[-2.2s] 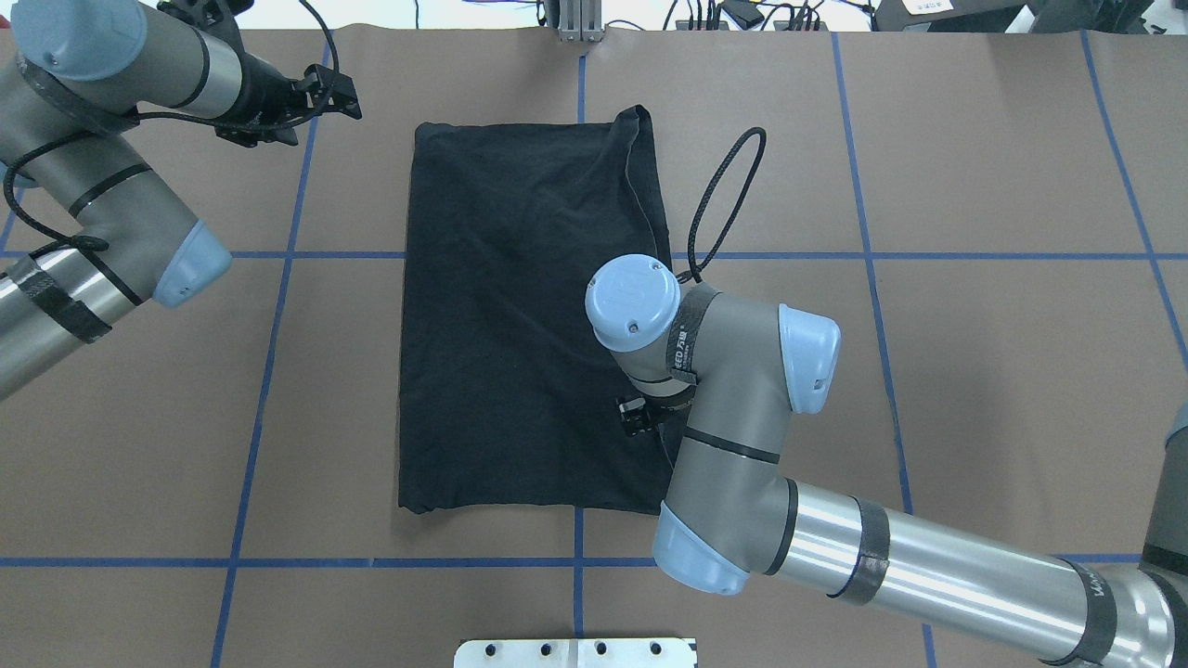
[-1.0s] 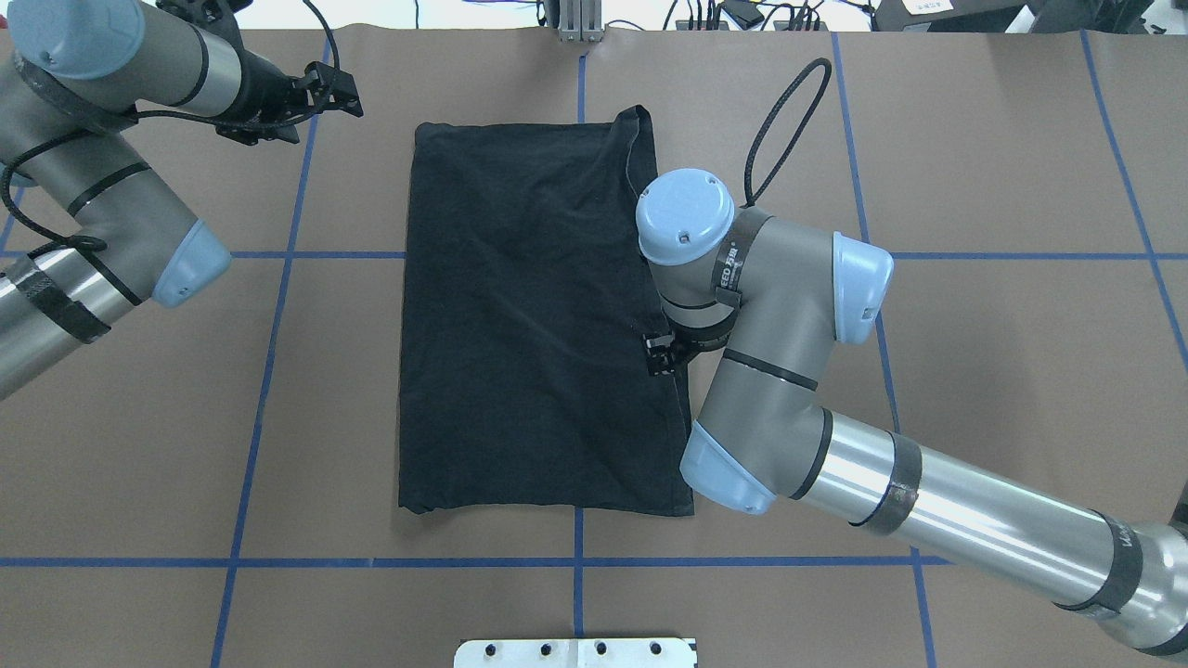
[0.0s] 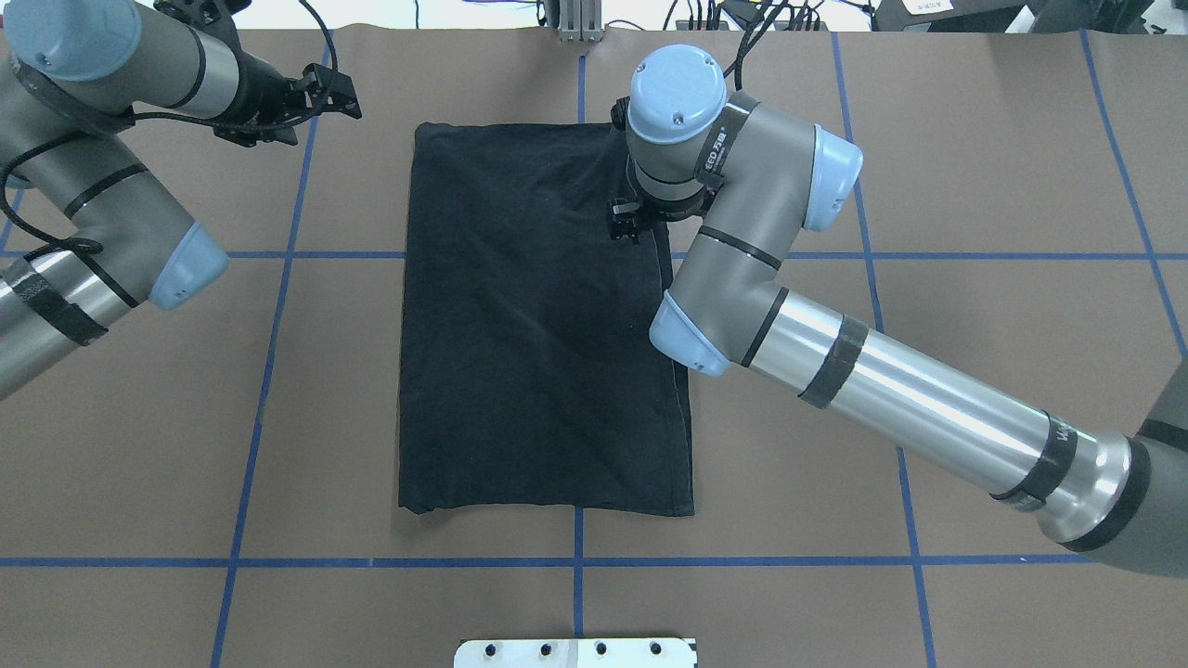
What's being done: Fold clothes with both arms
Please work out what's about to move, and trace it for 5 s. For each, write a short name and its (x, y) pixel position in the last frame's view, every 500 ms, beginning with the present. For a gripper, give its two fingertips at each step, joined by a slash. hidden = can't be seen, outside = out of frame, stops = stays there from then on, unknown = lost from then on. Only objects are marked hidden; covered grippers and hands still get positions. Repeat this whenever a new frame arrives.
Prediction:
robot's left gripper: (297, 137)/(356, 113) (297, 137)/(356, 114) (297, 137)/(356, 113) (300, 134)/(359, 111) (303, 131)/(364, 107) (306, 129)/(367, 104) (338, 172)/(399, 147) (362, 272)/(420, 240) (336, 376)/(389, 341) (371, 456)/(424, 420) (394, 488)/(450, 453)
robot's right gripper: (637, 239)/(702, 222) (616, 194)/(679, 179) (617, 201)/(677, 186) (623, 209)/(682, 193) (647, 195)/(706, 179) (664, 182)/(724, 166) (652, 194)/(716, 185) (679, 233)/(747, 238) (687, 282)/(760, 296) (681, 304)/(754, 318) (687, 308)/(760, 323)

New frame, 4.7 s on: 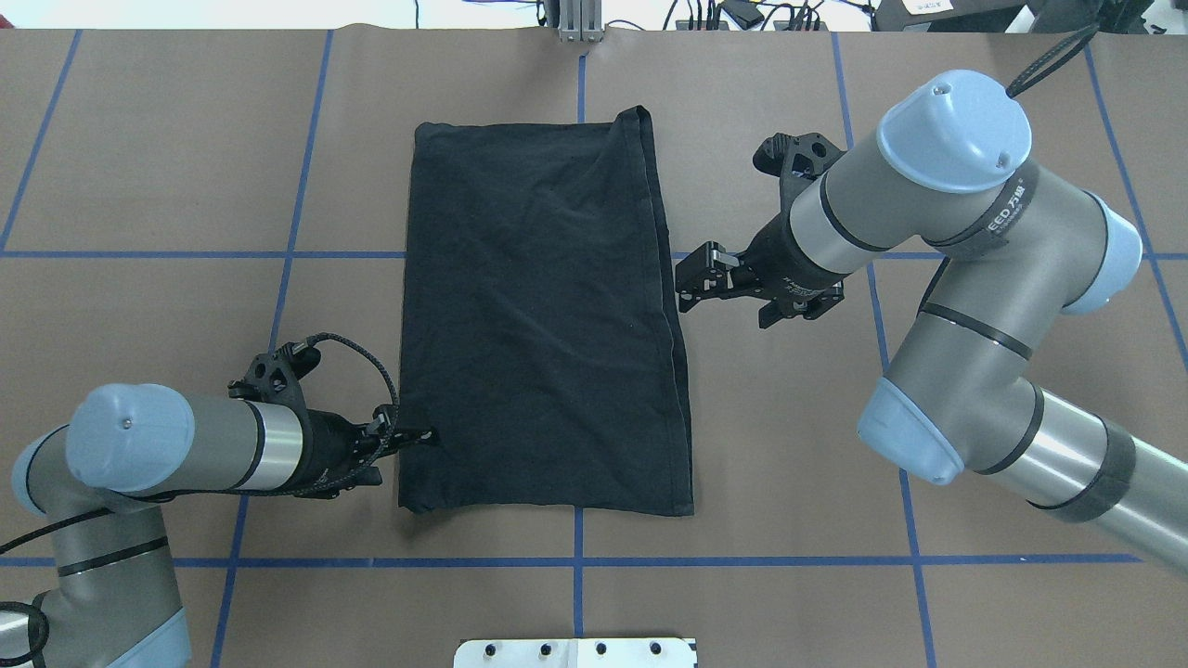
robot's left gripper: (382, 473)/(436, 437) (401, 495)/(457, 461) (399, 499)/(455, 465) (401, 499)/(453, 467) (406, 500)/(452, 472) (413, 498)/(450, 476) (440, 490)/(443, 489) stops
robot's right gripper: (684, 306)/(757, 320) (687, 309)/(760, 323) (686, 311)/(759, 325) (686, 311)/(759, 326) (686, 312)/(759, 326) (686, 312)/(759, 326) (685, 319)/(758, 333) (654, 404)/(727, 417) (646, 466)/(720, 473) (623, 463)/(695, 469) (622, 462)/(692, 467)

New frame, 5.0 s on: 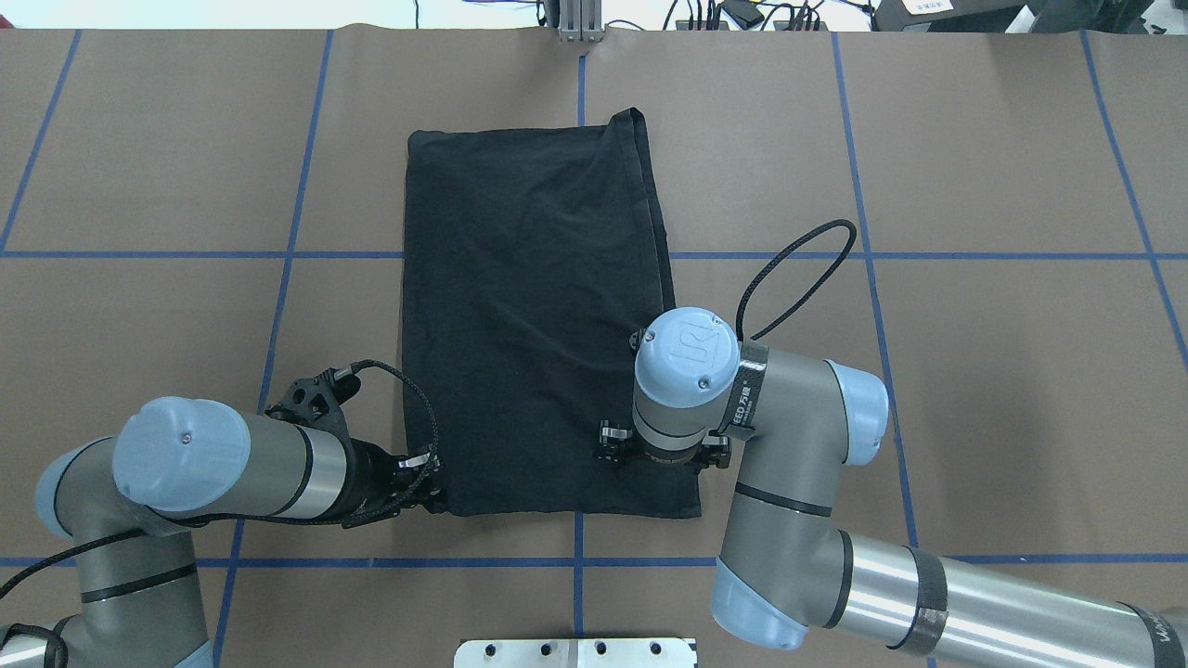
robot's right gripper: (622, 462)/(692, 467) (620, 466)/(690, 472) (622, 469)/(692, 474) (625, 472)/(695, 477) (626, 474)/(692, 479) (637, 477)/(679, 480) (636, 476)/(676, 479) (652, 467)/(654, 467) (653, 465)/(654, 465) (654, 469)/(656, 469) (630, 465)/(682, 470)

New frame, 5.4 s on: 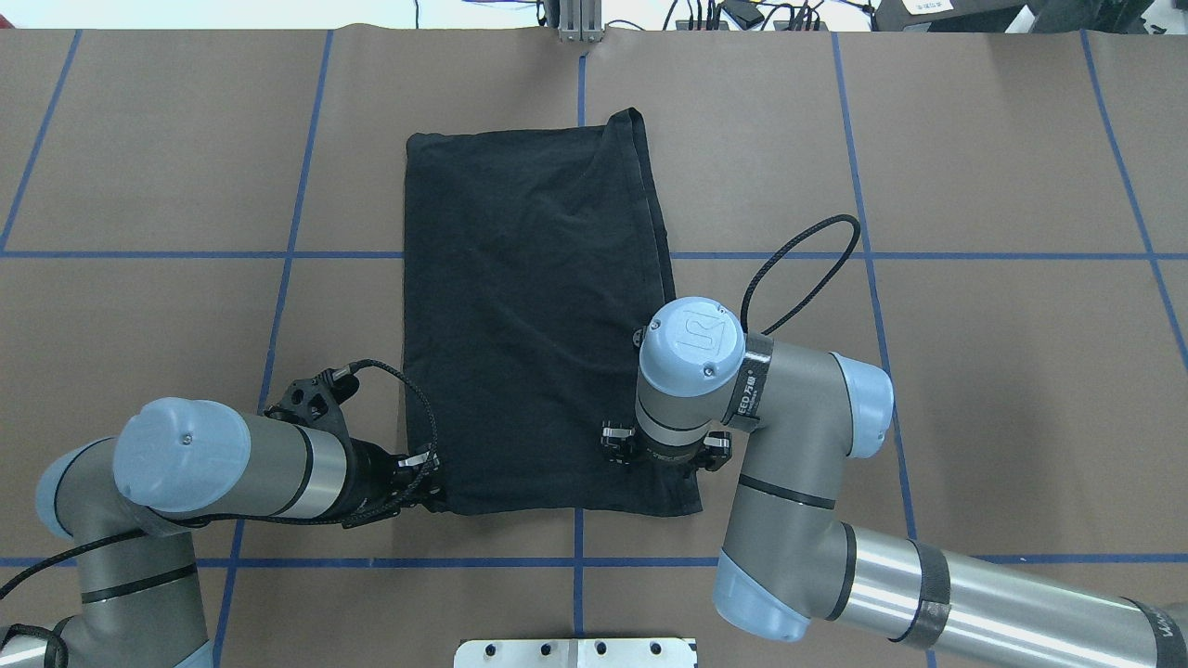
robot's right gripper: (631, 466)/(683, 471) (641, 469)/(671, 472) (654, 470)/(655, 470) (653, 467)/(654, 467) (636, 458)/(683, 463) (640, 460)/(711, 467) (643, 473)/(712, 479) (643, 478)/(711, 484) (650, 482)/(700, 487) (655, 484)/(691, 487) (665, 484)/(671, 485)

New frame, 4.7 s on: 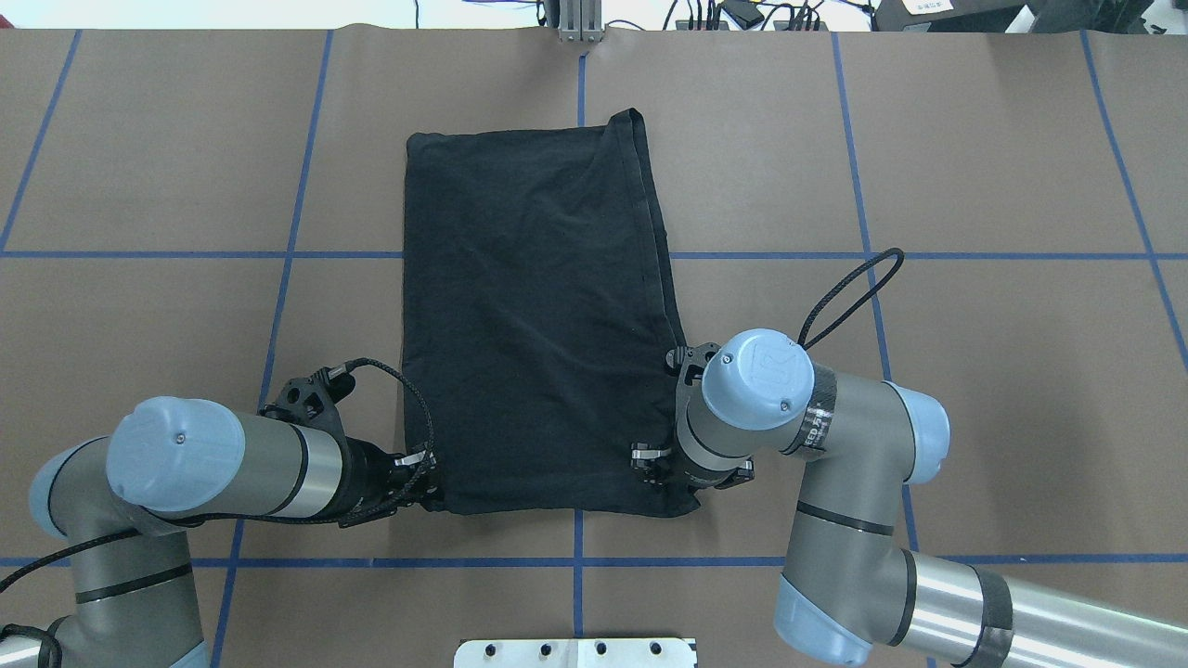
black garment: (542, 323) (540, 324) (539, 329) (554, 362) (553, 399) (551, 389) (547, 356) (541, 322) (537, 304) (537, 298) (535, 284)
robot's left gripper: (436, 494)/(439, 492) (436, 492)/(439, 490) (429, 491)/(432, 489) (422, 515)/(426, 513) (420, 571)/(424, 569) (416, 559)/(420, 557) (392, 433)/(396, 431) (403, 314)/(406, 312) (399, 248)/(402, 246) (421, 227)/(424, 225) (422, 207)/(425, 205)
robot's right gripper: (657, 484)/(686, 487) (664, 483)/(666, 483) (661, 488)/(663, 488) (694, 535)/(696, 535) (697, 569)/(699, 569) (706, 511)/(709, 511) (695, 419)/(697, 420) (678, 331)/(680, 333) (655, 249)/(657, 250) (646, 209)/(647, 210) (652, 203)/(653, 204)

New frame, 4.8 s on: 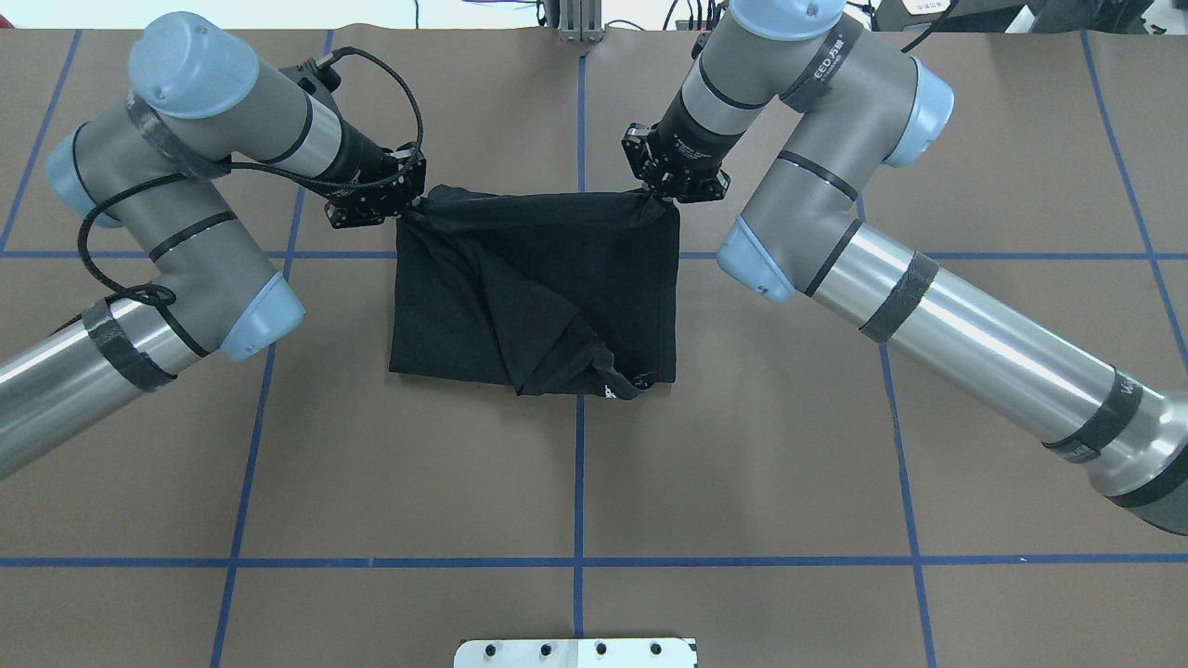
black garment: (535, 289) (535, 270) (535, 251) stops
robot's left gripper: (419, 216)/(422, 214) (425, 191)/(428, 189) (416, 172)/(418, 170) (447, 148)/(449, 146) (453, 132)/(472, 116) (412, 108)/(462, 66) (360, 132)/(413, 95) (267, 163)/(322, 134) (235, 168)/(290, 139) (227, 173)/(282, 144) (223, 175)/(279, 146)
robot's right gripper: (648, 203)/(650, 204) (661, 207)/(663, 208) (674, 211)/(675, 212) (677, 208)/(679, 209) (671, 188)/(696, 202) (640, 165)/(699, 199) (567, 187)/(631, 216) (490, 229)/(561, 236) (447, 294)/(516, 271) (465, 297)/(522, 267) (469, 292)/(509, 270)

